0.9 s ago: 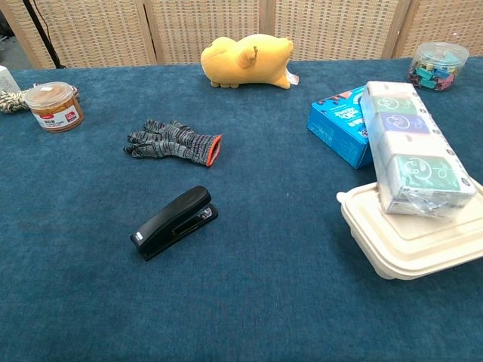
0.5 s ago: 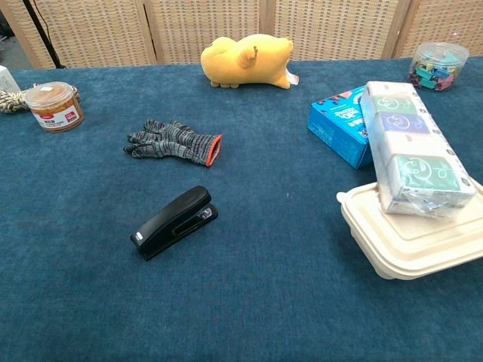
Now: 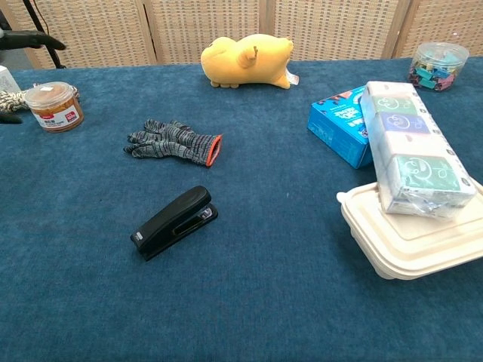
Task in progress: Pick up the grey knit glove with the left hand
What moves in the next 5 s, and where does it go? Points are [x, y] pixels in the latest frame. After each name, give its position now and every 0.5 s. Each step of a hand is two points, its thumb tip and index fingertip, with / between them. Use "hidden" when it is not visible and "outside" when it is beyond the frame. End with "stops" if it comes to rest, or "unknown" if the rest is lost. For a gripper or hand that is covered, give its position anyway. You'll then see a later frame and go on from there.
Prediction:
grey knit glove with orange cuff: [175, 143] [175, 143] [175, 143] [171, 143] [176, 124] [210, 81] [257, 65] [269, 71] [279, 79] [287, 78] [287, 81]
left robot hand: [21, 121]/[66, 48] [133, 149]/[182, 99] [166, 161]/[213, 118] [168, 157]/[193, 134] [176, 130]/[193, 116] [211, 86]/[230, 67] [261, 70]/[281, 47] [275, 75]/[295, 52] [286, 84]/[305, 60] [294, 81]/[312, 57] [294, 84]/[311, 61]
right robot hand: outside outside outside outside outside outside [471, 174]/[410, 65] [424, 190]/[365, 86] [408, 186]/[354, 80] [398, 189]/[345, 83] [390, 190]/[340, 87]

